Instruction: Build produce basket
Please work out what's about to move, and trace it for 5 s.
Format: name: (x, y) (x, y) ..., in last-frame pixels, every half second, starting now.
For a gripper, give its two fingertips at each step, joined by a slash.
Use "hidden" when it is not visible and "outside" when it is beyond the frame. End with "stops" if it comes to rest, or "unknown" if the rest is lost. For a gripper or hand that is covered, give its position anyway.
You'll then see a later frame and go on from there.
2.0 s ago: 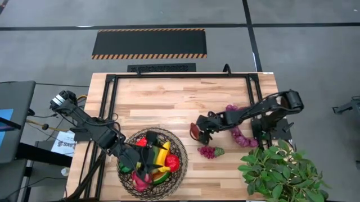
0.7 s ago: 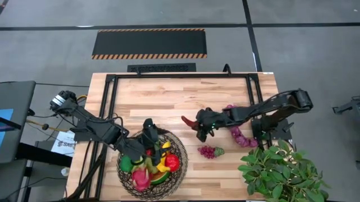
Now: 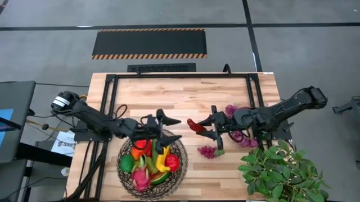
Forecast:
red chili pepper: (196, 126) (192, 130) (192, 132) (185, 132) (175, 140) (157, 170) (155, 173) (160, 179) (165, 181) stops
robot's left gripper: (181, 122)/(182, 136) (191, 124)/(191, 139) (193, 127)/(192, 136) (191, 128)/(191, 131) (177, 138)/(176, 142) (161, 167)/(160, 170) (161, 167)/(160, 171) (161, 170)/(160, 176) (162, 177)/(160, 186) (170, 170)/(166, 180) (176, 153)/(175, 164)
robot's right gripper: (196, 133)/(196, 125) (192, 136)/(191, 128) (192, 138)/(191, 130) (194, 143)/(191, 132) (208, 149)/(204, 137) (209, 149)/(205, 137) (207, 150)/(203, 138) (208, 151)/(205, 140) (211, 149)/(211, 138) (216, 158)/(216, 148) (211, 152)/(211, 146)

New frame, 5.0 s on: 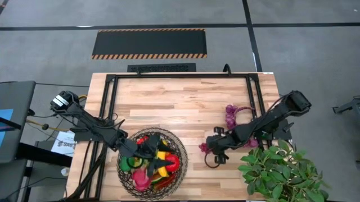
purple grape bunch: (210, 148) (208, 143) (206, 139) (199, 140) (195, 140) (195, 140) (196, 140) (196, 144) (196, 147) (193, 157) (192, 161)
robot's left gripper: (176, 153)/(175, 164) (179, 144)/(178, 157) (183, 134)/(182, 150) (184, 130)/(183, 148) (195, 132)/(194, 150) (196, 131)/(195, 148) (197, 131)/(196, 142) (197, 135)/(196, 141) (196, 137)/(196, 142) (194, 144)/(194, 147) (192, 141)/(191, 154)
robot's right gripper: (211, 152)/(211, 146) (205, 145)/(204, 139) (199, 146)/(198, 140) (191, 143)/(190, 137) (188, 144)/(186, 137) (189, 147)/(187, 140) (189, 148)/(187, 139) (191, 152)/(188, 140) (192, 153)/(189, 141) (196, 160)/(192, 148) (198, 158)/(195, 147)

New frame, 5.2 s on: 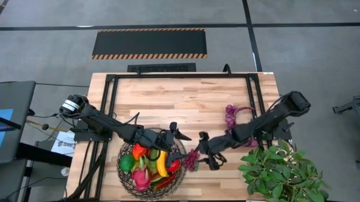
purple grape bunch: (192, 161) (191, 160) (192, 155) (195, 146) (196, 136) (194, 135) (192, 131) (191, 128) (192, 130) (192, 133) (181, 146)
robot's left gripper: (192, 140)/(191, 155) (192, 140)/(191, 155) (192, 139)/(191, 154) (187, 129)/(188, 145) (188, 130)/(188, 146) (188, 123)/(190, 139) (188, 123)/(190, 137) (188, 123)/(190, 133) (189, 125)/(190, 131) (189, 126)/(190, 129) (188, 138)/(188, 139)
robot's right gripper: (197, 162)/(194, 152) (194, 159)/(192, 149) (194, 153)/(193, 152) (198, 144)/(197, 142) (198, 135)/(198, 133) (195, 134)/(195, 132) (193, 130)/(193, 128) (193, 129)/(192, 127) (193, 130)/(192, 126) (196, 139)/(195, 128) (205, 150)/(203, 139)

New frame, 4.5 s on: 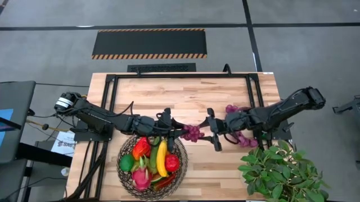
purple grape bunch: (192, 133) (181, 146) (169, 160) (157, 173) (158, 176) stops
string of purple onions: (238, 128) (238, 128) (238, 128) (238, 128) (238, 128) (238, 128) (238, 128) (238, 129) (236, 129) (216, 120) (203, 120)
robot's left gripper: (189, 126)/(190, 129) (188, 138)/(188, 139) (174, 173)/(173, 173) (156, 170)/(156, 171) (155, 165)/(155, 174) (164, 164)/(163, 176) (176, 153)/(174, 166) (176, 149)/(175, 161) (176, 145)/(176, 158) (162, 121)/(165, 134) (170, 123)/(171, 137)
robot's right gripper: (196, 139)/(195, 128) (205, 150)/(203, 139) (213, 161)/(209, 150) (214, 162)/(210, 151) (212, 140)/(214, 130) (219, 121)/(226, 113) (226, 117)/(235, 112) (229, 116)/(237, 112) (221, 117)/(224, 115) (203, 113)/(206, 109) (201, 123)/(201, 117)

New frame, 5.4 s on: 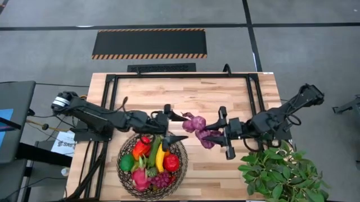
string of purple onions: (201, 131) (196, 132) (191, 137) (189, 139) (189, 140) (188, 141) (176, 152) (156, 143) (150, 137) (152, 142) (163, 147)
robot's left gripper: (188, 119)/(188, 135) (201, 127)/(197, 143) (200, 135)/(193, 150) (200, 138)/(193, 151) (198, 142)/(195, 147) (196, 144)/(195, 146) (183, 158)/(181, 158) (162, 142)/(162, 143) (156, 140)/(156, 142) (153, 139)/(153, 141) (163, 146)/(162, 149)
robot's right gripper: (203, 137)/(202, 129) (200, 140)/(199, 132) (192, 141)/(191, 133) (190, 141)/(189, 133) (190, 143)/(188, 132) (197, 141)/(195, 129) (217, 150)/(213, 138) (212, 158)/(208, 147) (209, 154)/(205, 144) (208, 152)/(204, 142) (208, 152)/(204, 142)

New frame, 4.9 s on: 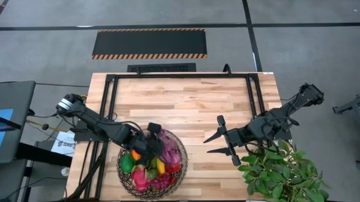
string of purple onions: (162, 148) (168, 143) (166, 144) (166, 144) (165, 149) (159, 155) (160, 153) stops
robot's left gripper: (161, 145)/(160, 147) (159, 143)/(155, 151) (157, 144)/(154, 153) (156, 144)/(154, 152) (151, 140)/(151, 147) (149, 144)/(149, 151) (147, 141)/(147, 148) (146, 132)/(147, 140) (136, 115)/(138, 122) (129, 110)/(129, 114) (128, 115)/(128, 118)
robot's right gripper: (208, 152)/(204, 142) (207, 153)/(204, 143) (190, 142)/(191, 134) (179, 156)/(178, 147) (168, 171)/(166, 163) (175, 175)/(172, 167) (176, 172)/(173, 164) (182, 164)/(179, 156) (206, 138)/(203, 129) (228, 108)/(228, 100) (232, 110)/(231, 103)

